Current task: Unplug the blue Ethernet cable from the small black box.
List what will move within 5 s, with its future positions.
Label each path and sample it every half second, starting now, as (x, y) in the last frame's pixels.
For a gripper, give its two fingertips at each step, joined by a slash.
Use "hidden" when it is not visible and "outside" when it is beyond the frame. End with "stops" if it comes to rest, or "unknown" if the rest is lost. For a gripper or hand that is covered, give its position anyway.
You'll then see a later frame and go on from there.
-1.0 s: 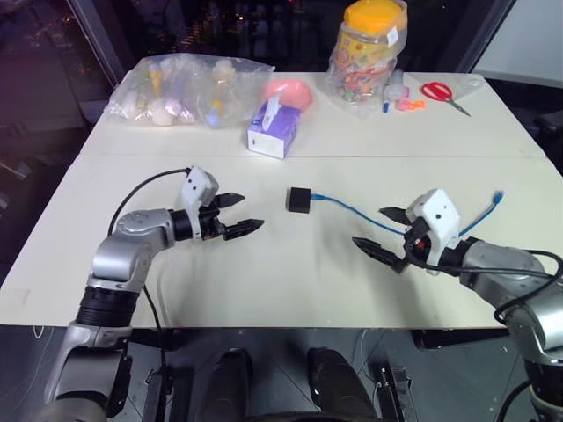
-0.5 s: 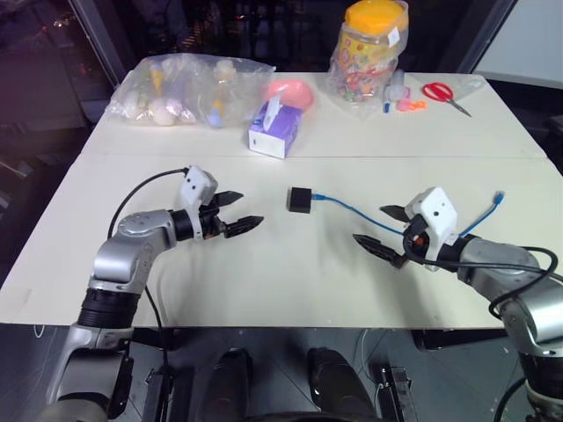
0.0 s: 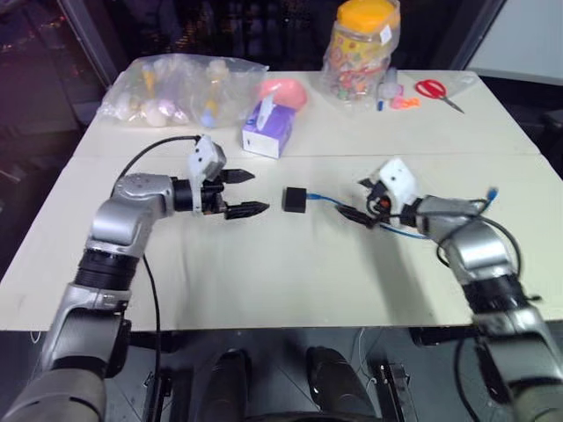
small black box: (295, 200) (285, 199) (283, 191) (285, 166) (290, 155) (287, 144) (289, 148) (291, 155) (269, 149) (254, 149) (301, 175)
blue Ethernet cable: (406, 232) (396, 229) (393, 226) (388, 213) (382, 209) (381, 196) (383, 190) (387, 192) (413, 185) (449, 189) (451, 223)
left gripper: (256, 176)/(270, 206) (244, 190)/(259, 219) (243, 180)/(258, 206) (271, 148)/(283, 158) (291, 138)/(296, 142) (289, 129)/(292, 131) (289, 131)/(293, 133) (291, 137)/(296, 139) (267, 133)/(271, 135) (256, 135)/(260, 137) (317, 161)/(321, 165)
right gripper: (334, 207)/(357, 182) (304, 207)/(318, 187) (304, 193)/(308, 188) (309, 164)/(311, 158) (315, 157)/(321, 150) (315, 151)/(335, 143) (314, 138)/(320, 139) (307, 138)/(313, 140) (342, 131)/(347, 133) (384, 137)/(390, 138) (362, 181)/(369, 178)

